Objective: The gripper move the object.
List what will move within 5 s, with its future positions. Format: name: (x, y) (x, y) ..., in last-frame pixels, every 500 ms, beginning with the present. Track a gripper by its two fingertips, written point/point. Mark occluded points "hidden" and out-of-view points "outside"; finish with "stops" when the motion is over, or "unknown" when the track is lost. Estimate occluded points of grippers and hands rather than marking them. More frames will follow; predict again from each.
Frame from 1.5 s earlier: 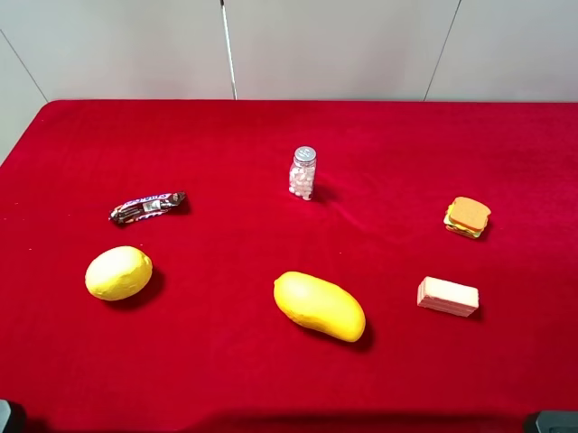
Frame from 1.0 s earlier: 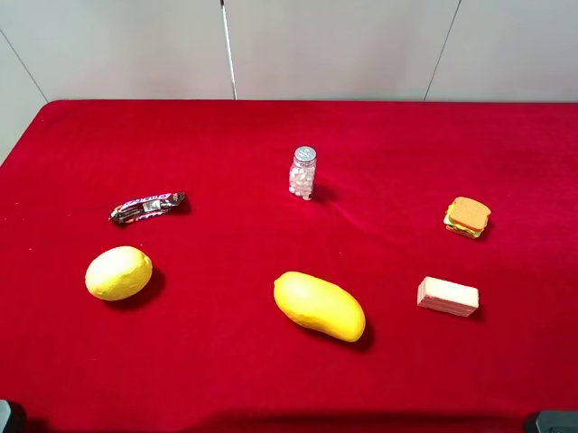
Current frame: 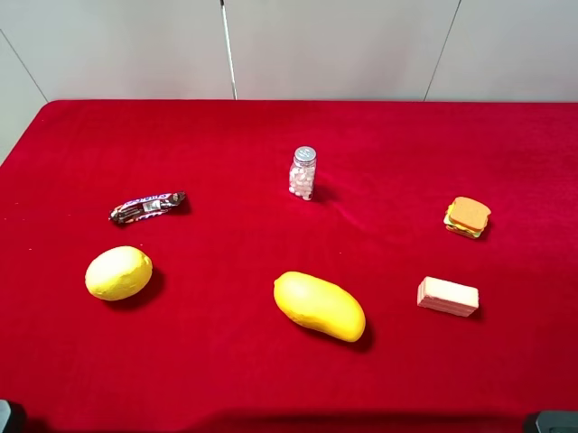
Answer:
yellow lemon: (118, 272) (118, 272) (118, 272) (118, 272) (118, 272) (118, 272) (118, 272) (118, 272) (119, 271) (119, 266) (117, 260)
black robot gripper: outside outside outside outside (23, 265)/(0, 221) (53, 277)/(8, 222) (83, 290)/(33, 231) (106, 296)/(60, 238) (123, 292)/(81, 236) (133, 287)/(93, 233) (136, 284)/(99, 234)

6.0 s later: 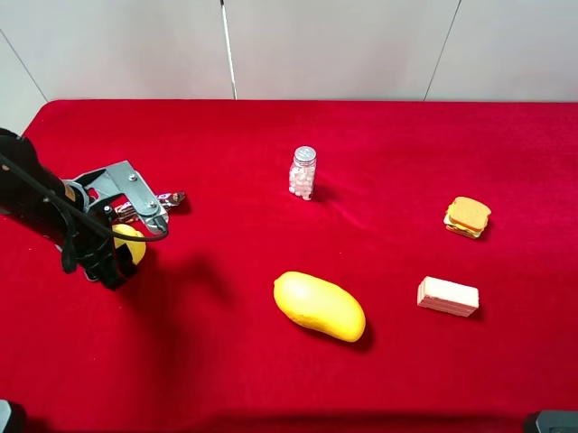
yellow lemon: (114, 250) (133, 207) (157, 150) (211, 107) (249, 112) (263, 127) (266, 132) (267, 135) stops
black robot gripper: (128, 278)/(106, 241) (148, 233)/(126, 200) (175, 175)/(153, 145) (227, 128)/(205, 103) (262, 132)/(244, 109) (275, 146)/(258, 124) (278, 152)/(261, 129) (278, 155)/(262, 132) (279, 155)/(261, 131) (282, 159)/(256, 128) (281, 153)/(247, 115)

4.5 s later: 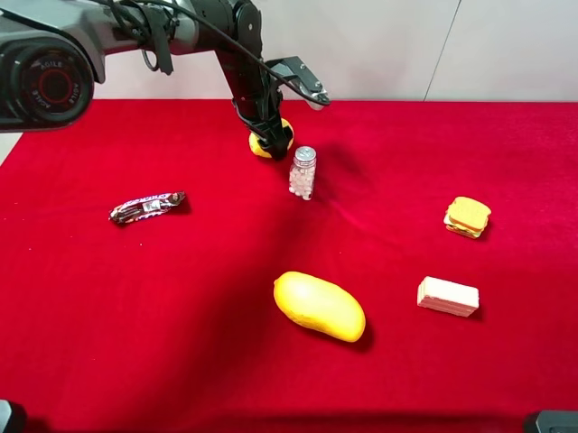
black robot gripper: (282, 159)/(256, 128) (283, 153)/(249, 115) (241, 155)/(200, 113) (199, 158)/(150, 111) (157, 161)/(101, 108) (77, 225)/(13, 157) (18, 312)/(0, 244) (16, 334)/(0, 266) outside outside outside

